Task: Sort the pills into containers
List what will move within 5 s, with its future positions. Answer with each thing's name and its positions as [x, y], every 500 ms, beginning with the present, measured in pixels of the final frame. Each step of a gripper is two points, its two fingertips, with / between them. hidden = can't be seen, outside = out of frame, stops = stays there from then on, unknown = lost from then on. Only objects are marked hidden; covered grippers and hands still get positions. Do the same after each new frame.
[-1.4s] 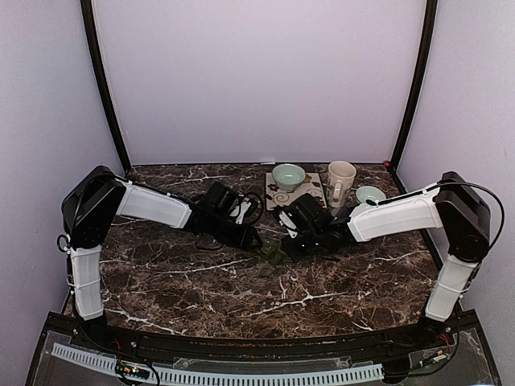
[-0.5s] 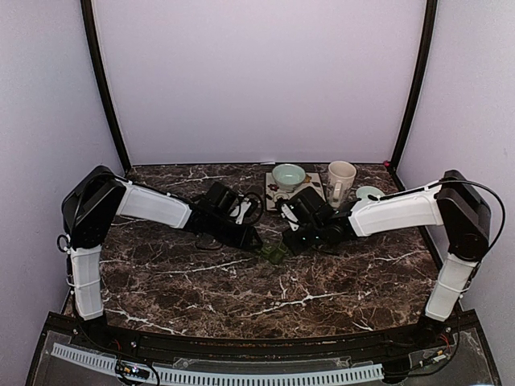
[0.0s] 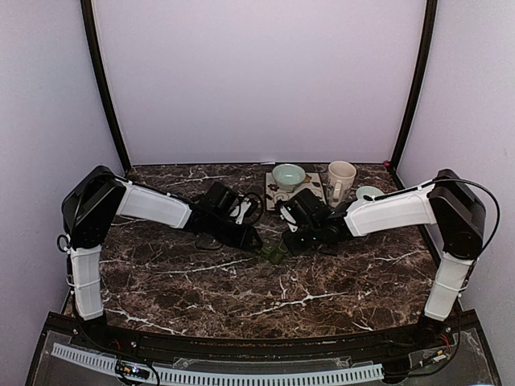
robot's right gripper: [286, 242]/[296, 235] [288, 245]/[298, 238] [290, 241]/[300, 234] [285, 238]/[296, 230] [275, 247]/[289, 234] [270, 255]/[284, 241] [265, 254]/[279, 240] [262, 254]/[276, 240] [262, 255]/[276, 241] [265, 252]/[279, 239] [266, 250]/[281, 236]

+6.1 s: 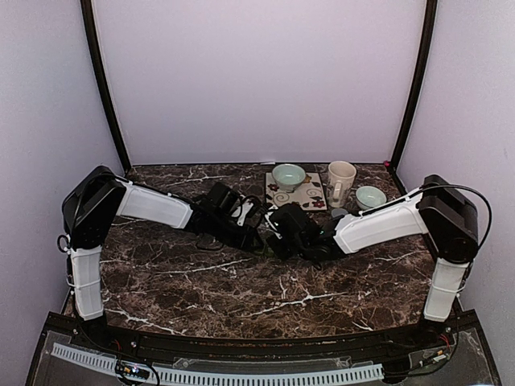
robot's left gripper: [253, 245]/[262, 247] [253, 245]/[262, 247] [252, 245]/[262, 247] [252, 245]/[262, 247] [253, 245]/[262, 247] [252, 244]/[262, 247] [252, 244]/[261, 247] [251, 242]/[261, 245] [248, 239]/[259, 243] [247, 237]/[258, 241] [244, 237]/[255, 241]

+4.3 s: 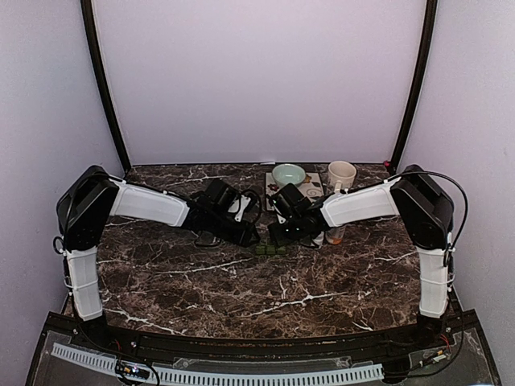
robot's left gripper: [247, 236]/[259, 240] [245, 237]/[257, 241] [241, 242]/[253, 245] [238, 248]/[250, 252] [239, 254]/[251, 257] [235, 251]/[246, 254] [239, 250]/[249, 252] [244, 249]/[254, 251] [244, 247]/[254, 249] [243, 245]/[253, 247] [242, 243]/[252, 246]
robot's right gripper: [272, 237]/[289, 232] [273, 236]/[289, 230] [272, 239]/[289, 232] [272, 249]/[290, 242] [271, 243]/[289, 235] [289, 246]/[299, 242] [292, 249]/[299, 247] [289, 254]/[295, 252] [287, 258]/[292, 257] [283, 263]/[288, 261] [280, 265]/[285, 263]

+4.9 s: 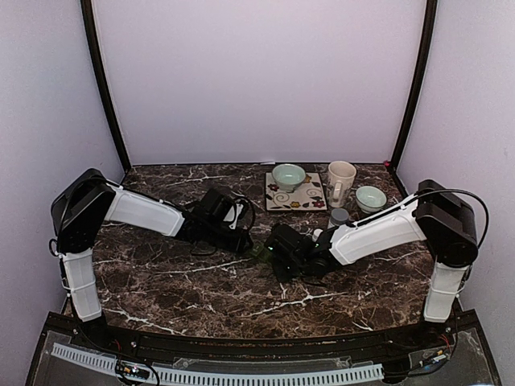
robot's left gripper: [242, 243]/[252, 246] [242, 240]/[253, 243] [238, 234]/[250, 237] [229, 224]/[242, 228] [191, 187]/[217, 191] [188, 192]/[214, 197] [189, 198]/[216, 200] [192, 209]/[216, 211] [194, 212]/[217, 213] [194, 215]/[217, 217] [195, 217]/[218, 218]
robot's right gripper: [280, 265]/[285, 263] [275, 267]/[288, 263] [272, 262]/[291, 256] [282, 249]/[303, 243] [302, 183]/[339, 184] [286, 165]/[316, 165] [291, 195]/[313, 206] [296, 208]/[314, 222] [307, 213]/[327, 225] [314, 221]/[333, 231] [313, 226]/[331, 235]

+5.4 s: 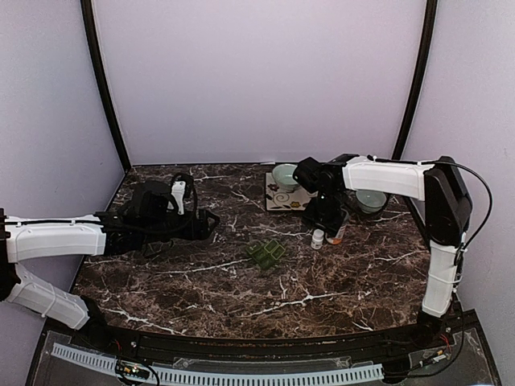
small white pill bottle: [317, 240] [317, 240] [317, 240] [316, 240] [296, 229] [269, 214] [253, 202] [242, 207] [239, 211] [236, 214] [233, 216]
white bottle cap: [319, 233] [319, 233] [318, 234] [317, 234] [300, 225] [278, 210] [263, 200] [253, 205] [249, 207] [245, 210] [242, 211]
robot's left gripper: [195, 217]/[218, 219] [195, 218]/[218, 220] [195, 218]/[218, 220] [195, 218]/[218, 220] [201, 220]/[223, 223] [216, 206]/[230, 206] [234, 212]/[240, 206] [238, 206]/[237, 201] [238, 210]/[236, 206] [237, 217]/[233, 214] [234, 221]/[231, 220]
robot's right gripper: [313, 227]/[329, 235] [313, 228]/[328, 235] [313, 230]/[325, 236] [315, 231]/[323, 235] [295, 220]/[304, 223] [274, 210]/[281, 211] [260, 199]/[265, 200] [251, 204]/[255, 205] [247, 204]/[250, 206] [244, 205]/[248, 207] [242, 207]/[246, 210]

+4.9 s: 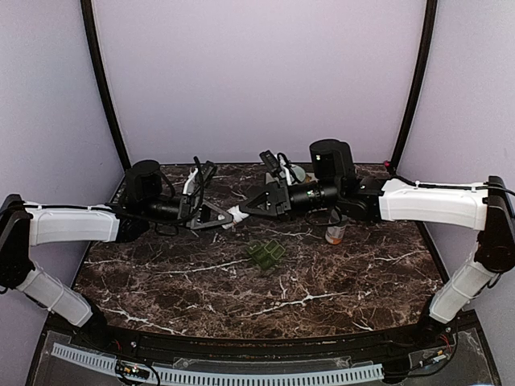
small white pill bottle: [233, 216] [232, 215] [231, 213] [231, 213] [230, 213] [226, 211] [227, 216] [235, 228] [246, 248] [250, 258] [252, 260]
white bottle cap: [242, 211] [240, 208] [240, 205] [241, 204] [241, 204] [248, 206] [254, 207] [265, 205] [280, 208] [291, 211] [294, 211]
robot's left gripper: [234, 221]/[231, 220] [233, 222]/[230, 221] [233, 220]/[229, 217] [232, 220]/[226, 216] [232, 222]/[226, 218] [228, 219]/[220, 217] [228, 220]/[221, 219] [237, 234]/[234, 235] [245, 255]/[247, 257] [248, 262]/[251, 265] [250, 263]/[253, 266]
robot's right gripper: [242, 207]/[246, 210] [239, 206]/[243, 209] [242, 206]/[244, 205] [244, 206]/[244, 201] [244, 207]/[245, 202] [250, 210]/[251, 205] [255, 212]/[257, 208] [264, 207]/[269, 204] [276, 208]/[283, 205] [285, 210]/[292, 208] [288, 210]/[296, 208]

